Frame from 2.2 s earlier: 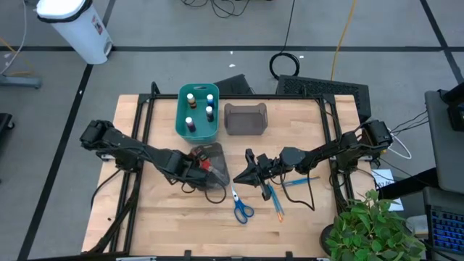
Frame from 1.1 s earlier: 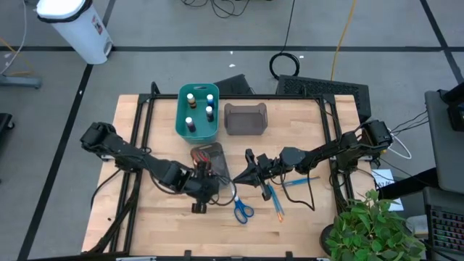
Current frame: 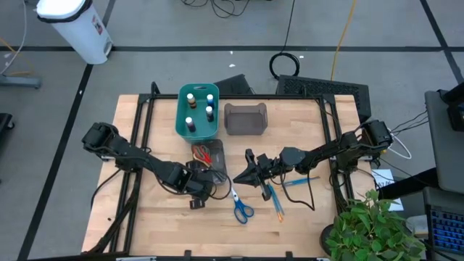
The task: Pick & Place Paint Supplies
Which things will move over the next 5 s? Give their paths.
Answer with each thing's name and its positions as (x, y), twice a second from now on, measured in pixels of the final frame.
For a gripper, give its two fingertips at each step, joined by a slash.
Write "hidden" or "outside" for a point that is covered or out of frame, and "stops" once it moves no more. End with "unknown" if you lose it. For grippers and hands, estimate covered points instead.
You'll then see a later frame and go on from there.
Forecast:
blue-handled scissors: (241, 206) (241, 206) (241, 206) (241, 206) (241, 206) (241, 206) (241, 201) (243, 193) (243, 191) (243, 189) (242, 185)
gray plastic tray: (210, 162) (206, 161) (204, 162) (202, 164) stops
robot's left gripper: (203, 185)/(204, 186) (200, 184)/(200, 186) (198, 183)/(198, 190) (189, 182)/(190, 190) (198, 184)/(198, 193) (208, 173)/(209, 183) (203, 174)/(204, 183) stops
robot's right gripper: (233, 181)/(233, 180) (233, 181)/(233, 180) (233, 181)/(233, 180) (233, 181)/(233, 180) (235, 192)/(233, 187) (237, 210)/(235, 198) (248, 208)/(248, 198) (251, 187)/(251, 178) (251, 193)/(251, 184) (259, 206)/(259, 198) (252, 177)/(254, 171)

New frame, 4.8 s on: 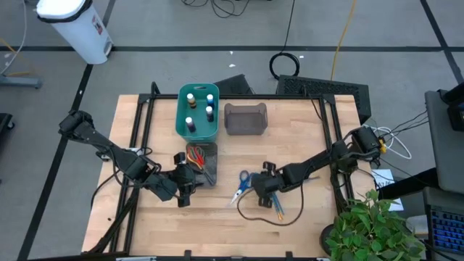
blue-handled scissors: (242, 186) (241, 184) (242, 184) (242, 182) (241, 176) (237, 168) (233, 170) (228, 181) (228, 184) stops
robot's left gripper: (203, 174)/(204, 183) (203, 174)/(204, 183) (203, 174)/(204, 183) (204, 174)/(205, 183) (205, 174)/(206, 183) (211, 164)/(214, 173) (221, 155)/(225, 162) (231, 158)/(234, 166) (227, 169)/(229, 176) stops
robot's right gripper: (256, 190)/(257, 183) (244, 171)/(247, 165) (239, 175)/(241, 168) (241, 170)/(243, 166) (238, 167)/(238, 167) (229, 156)/(230, 156) (232, 153)/(232, 152) (232, 154)/(232, 154) (228, 199)/(227, 191) (237, 197)/(236, 190) (243, 193)/(243, 192)

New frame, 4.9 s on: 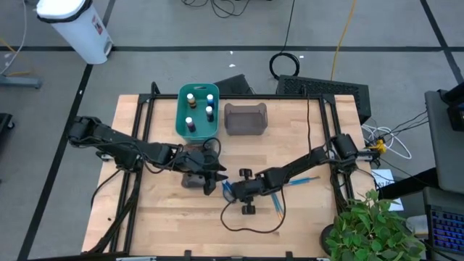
blue-handled scissors: (228, 187) (239, 173) (253, 138) (254, 155) (239, 182) (233, 183) (234, 185) (233, 183) (225, 168) (222, 162) (221, 162)
gray plastic tray: (199, 166) (188, 169) stops
red-handled scissors: (199, 163) (188, 169) stops
yellow-handled scissors: (196, 165) (186, 170) stops
robot's left gripper: (227, 169)/(228, 177) (227, 169)/(228, 177) (238, 163)/(238, 173) (238, 178)/(235, 189) (240, 171)/(234, 191) (241, 179)/(233, 198) (241, 185)/(236, 196) (239, 184)/(236, 191) (232, 167)/(231, 174) (229, 156)/(230, 163) (232, 156)/(233, 162)
robot's right gripper: (243, 193)/(242, 191) (250, 182)/(250, 181) (258, 146)/(258, 146) (261, 159)/(261, 159) (247, 181)/(247, 181) (239, 182)/(239, 181) (239, 184)/(239, 184) (239, 183)/(239, 180) (238, 182)/(240, 169) (227, 167)/(231, 154) (226, 154)/(232, 144)

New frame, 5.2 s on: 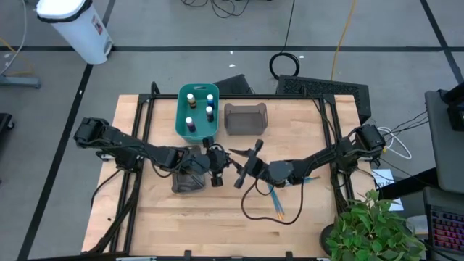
blue-handled scissors: (220, 162) (220, 162) (235, 162) (242, 166) (241, 170) (239, 170) (234, 168) (225, 163) (221, 158) (218, 153) (187, 158)
robot's left gripper: (232, 155)/(233, 161) (231, 155)/(232, 163) (219, 149)/(222, 166) (230, 160)/(232, 177) (236, 164)/(236, 180) (238, 166)/(239, 179) (224, 168)/(224, 170) (212, 162)/(212, 163) (211, 154)/(211, 156) (211, 150)/(211, 151) (182, 153)/(183, 154)
robot's right gripper: (226, 154)/(230, 148) (226, 156)/(226, 156) (248, 149)/(248, 149) (259, 157)/(259, 157) (261, 161)/(261, 161) (261, 163)/(261, 163) (258, 164)/(258, 164) (250, 164)/(250, 164) (245, 162)/(245, 162) stops

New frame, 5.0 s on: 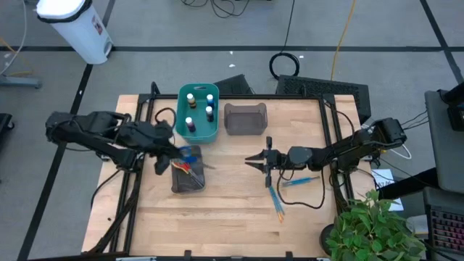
robot's left gripper: (185, 152)/(185, 153) (171, 162)/(171, 163) (182, 167)/(183, 168) (190, 169)/(191, 170) (189, 161)/(193, 168) (189, 153)/(194, 162) (183, 144)/(188, 153) (163, 155)/(170, 162) (162, 163)/(164, 165) (164, 161)/(164, 161) (172, 156)/(172, 156)

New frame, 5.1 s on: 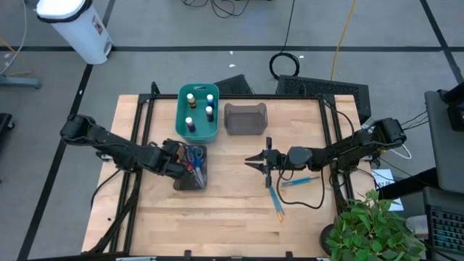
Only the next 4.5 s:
robot's left gripper: (173, 153)/(173, 154) (172, 149)/(172, 150) (186, 204)/(186, 205) (190, 210)/(190, 210) (197, 195)/(197, 195) (199, 189)/(199, 189) (197, 192)/(197, 193) (192, 185)/(192, 185) (192, 173)/(192, 175) (193, 172)/(193, 174)
robot's right gripper: (245, 163)/(245, 160) (245, 163)/(245, 160) (245, 163)/(245, 160) (245, 163)/(245, 160) (245, 163)/(245, 160) (245, 163)/(245, 160) (245, 172)/(245, 166) (266, 187)/(266, 177) (275, 188)/(275, 181) (275, 189)/(275, 183)

